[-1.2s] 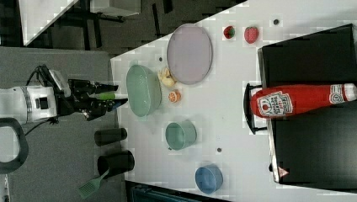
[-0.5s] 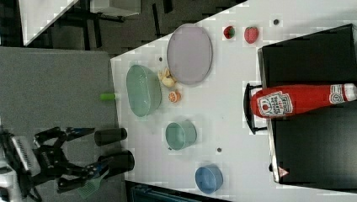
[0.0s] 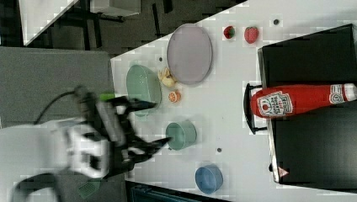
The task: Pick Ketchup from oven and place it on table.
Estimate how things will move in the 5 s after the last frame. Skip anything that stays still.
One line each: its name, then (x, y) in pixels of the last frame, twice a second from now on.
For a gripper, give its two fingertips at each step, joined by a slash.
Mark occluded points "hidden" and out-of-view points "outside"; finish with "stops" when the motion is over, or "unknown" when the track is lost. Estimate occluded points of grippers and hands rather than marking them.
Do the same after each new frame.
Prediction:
red plush ketchup bottle: (299, 99) (299, 99) (299, 99) (301, 99) (302, 98) (292, 102) (252, 103) (189, 102) (143, 102) (186, 106) (214, 110)
black robot gripper: (156, 105)/(172, 138) (239, 93)/(249, 132) (263, 85)/(273, 124) (274, 82)/(281, 118) (277, 81)/(281, 114) (265, 85)/(268, 116) (229, 91)/(233, 116) (176, 99)/(181, 116) (137, 106)/(143, 116) (177, 106)/(185, 119) (200, 106)/(210, 121)

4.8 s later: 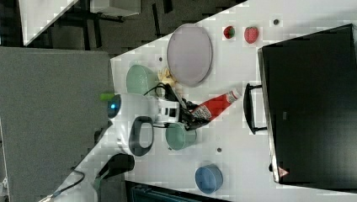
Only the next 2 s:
red plush ketchup bottle: (212, 108) (218, 113) (224, 117) stops
black robot gripper: (201, 107)/(210, 121) (200, 106)/(209, 122) (195, 104)/(205, 123) (144, 98)/(153, 120) (109, 94)/(117, 119)

